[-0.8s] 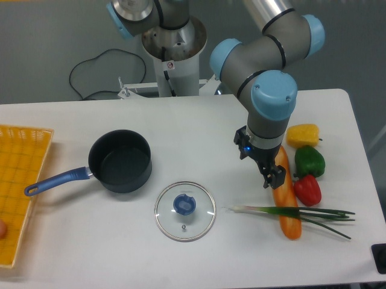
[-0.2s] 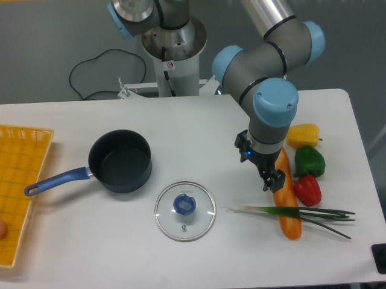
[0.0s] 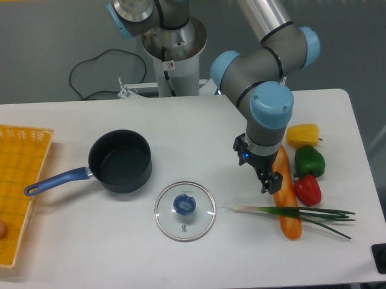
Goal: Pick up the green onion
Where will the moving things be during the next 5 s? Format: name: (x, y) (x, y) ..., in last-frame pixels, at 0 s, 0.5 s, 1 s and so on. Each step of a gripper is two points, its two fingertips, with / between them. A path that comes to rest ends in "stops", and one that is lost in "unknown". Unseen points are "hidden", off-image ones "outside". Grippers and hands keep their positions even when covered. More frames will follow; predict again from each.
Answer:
green onion: (297, 214) (297, 214) (297, 214) (297, 214) (297, 214) (297, 214) (297, 214) (297, 214) (297, 210) (296, 207) (294, 203)
gripper: (264, 189)/(243, 164) (263, 189)/(243, 164) (266, 189)/(244, 166) (270, 200)/(249, 175) (271, 212)/(254, 185) (271, 216)/(255, 188) (270, 219)/(255, 193) (268, 217)/(255, 195) (265, 214)/(256, 199) (263, 214)/(255, 201) (260, 210)/(257, 205)

